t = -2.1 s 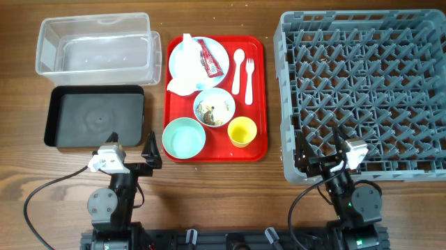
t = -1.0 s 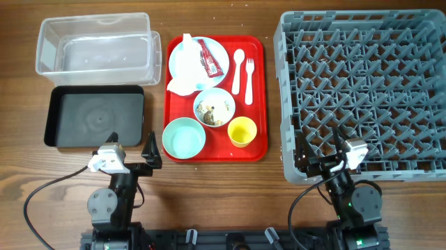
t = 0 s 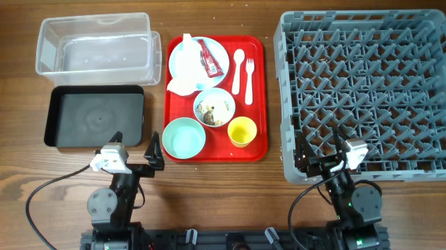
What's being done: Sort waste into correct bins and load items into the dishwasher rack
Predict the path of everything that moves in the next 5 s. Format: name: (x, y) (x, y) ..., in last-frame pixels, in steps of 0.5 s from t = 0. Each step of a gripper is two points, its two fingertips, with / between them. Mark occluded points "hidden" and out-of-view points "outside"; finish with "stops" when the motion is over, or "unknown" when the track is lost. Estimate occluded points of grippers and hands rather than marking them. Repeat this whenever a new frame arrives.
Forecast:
red wrapper: (210, 59) (210, 59) (210, 59) (208, 61) (189, 64) (133, 52) (119, 49) stops
white crumpled napkin: (185, 67) (185, 67) (185, 67) (185, 68) (174, 68) (117, 56) (103, 53) stops
light blue bowl: (214, 107) (214, 107) (214, 107) (214, 107) (214, 107) (214, 107) (214, 107) (215, 107) (218, 105) (195, 103) (142, 106)
rice and food scraps: (213, 110) (213, 110) (213, 110) (213, 110) (213, 110) (213, 110) (213, 110) (214, 110) (217, 109) (194, 111) (138, 122)
robot's left gripper: (121, 132)/(155, 134) (111, 99)/(148, 96) (163, 36)/(196, 36) (187, 56)/(216, 55) (197, 60)/(197, 60) (105, 23)/(111, 19) (79, 27)/(114, 6) (228, 90)/(252, 87) (236, 102)/(246, 100) (219, 83)/(219, 83) (129, 85)/(129, 85)

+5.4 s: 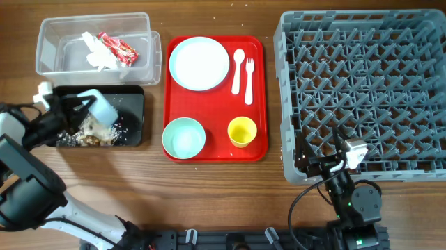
light blue bowl: (100, 108) (141, 99) (183, 89) (201, 103) (205, 103) stops
yellow cup: (242, 132) (242, 132) (242, 132) (242, 132) (242, 132) (242, 132) (243, 132) (246, 132) (245, 126) (244, 85) (225, 52)
robot's left gripper: (97, 99)/(97, 99) (83, 92)/(83, 92) (197, 75)/(197, 75) (216, 99)/(222, 99) (211, 93)/(235, 95) (210, 103)/(239, 105) (232, 120)/(243, 121) (229, 113)/(241, 115) (230, 118)/(243, 121) (238, 95)/(238, 95) (222, 61)/(222, 61)
robot's right gripper: (301, 133)/(334, 126) (301, 133)/(334, 126) (301, 133)/(334, 126) (301, 133)/(334, 126) (301, 133)/(334, 126) (301, 133)/(334, 126) (301, 133)/(334, 126) (301, 133)/(334, 126) (301, 133)/(334, 126) (296, 135)/(325, 125) (250, 72)/(261, 56)

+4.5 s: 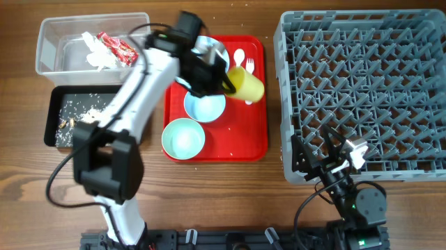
light blue bowl: (205, 103) (205, 103) (205, 103) (205, 103) (205, 103) (205, 103) (205, 103) (205, 103) (205, 103) (206, 105) (216, 99)
yellow cup: (244, 85) (225, 52) (233, 61) (268, 90) (303, 119) (310, 140) (310, 157) stops
robot's left gripper: (238, 95)/(238, 95) (222, 61)/(222, 61) (232, 72)/(232, 72) (235, 77)/(236, 74) (178, 72)/(195, 62) (135, 74)/(167, 65) stops
robot's right gripper: (296, 135)/(325, 125) (250, 72)/(261, 56) (240, 70)/(244, 47) (231, 72)/(235, 55) (299, 93)/(316, 96) (313, 140)/(338, 146) (304, 142)/(336, 150) (291, 96)/(323, 99) (205, 92)/(238, 90) (215, 93)/(228, 94) (232, 101)/(232, 101)

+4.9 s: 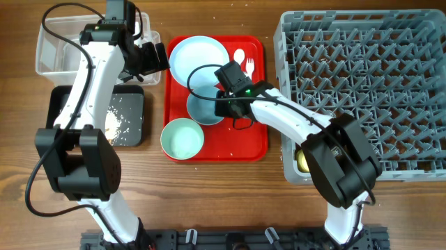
light blue bowl: (207, 106) (253, 71) (300, 37) (306, 34) (298, 40) stops
mint green bowl: (182, 139) (182, 139) (182, 139) (182, 139) (182, 139) (182, 139) (246, 104) (317, 67) (327, 62) (329, 58) (330, 57)
robot's right gripper: (224, 106)/(225, 106) (356, 1)/(356, 2) (336, 10)/(336, 10) (296, 25)/(310, 6) (244, 51)/(266, 36) (200, 106)/(221, 108) (212, 115)/(212, 115) (356, 55)/(356, 55) (339, 47)/(340, 47) (311, 66)/(325, 48) (330, 59)/(355, 66)

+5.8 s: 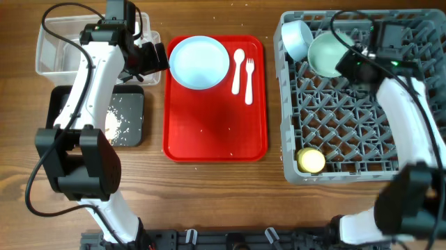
mint green bowl: (330, 54) (330, 57) (329, 60) (315, 73) (304, 83) (304, 83) hidden hidden (304, 85) (304, 85) hidden
light blue plate: (199, 63) (199, 63) (199, 63) (199, 63) (199, 63) (199, 63) (209, 58) (225, 50) (337, 25) (346, 42) (344, 53)
robot's right gripper: (350, 64)/(350, 64) (371, 60)/(371, 60) (346, 42)/(346, 41) (305, 69)/(316, 57) (215, 62)/(249, 43) (210, 55)/(235, 57) (220, 78)/(221, 78) (246, 62)/(246, 62) (376, 16)/(377, 16) (364, 39)/(377, 34) (262, 27)/(299, 20)

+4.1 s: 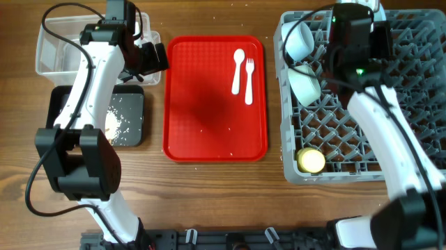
light blue plate: (358, 29) (344, 46) (344, 55) stops
white plastic spoon: (237, 71) (237, 71) (237, 71) (237, 71) (235, 70) (234, 69) (232, 67) (223, 62) stops
white plastic fork: (249, 81) (249, 81) (249, 81) (249, 81) (248, 81) (247, 82) (245, 82) (278, 94) (307, 115) (305, 120) (298, 116)
robot's right gripper: (388, 20)/(389, 20) (350, 43)/(376, 35) (232, 34)/(261, 30) (224, 43)/(253, 43) (228, 58)/(248, 59) (240, 62)/(254, 64) (247, 64)/(247, 64) (254, 61)/(255, 61) (347, 93)/(348, 94) (331, 99)/(341, 111) (262, 62)/(289, 63)

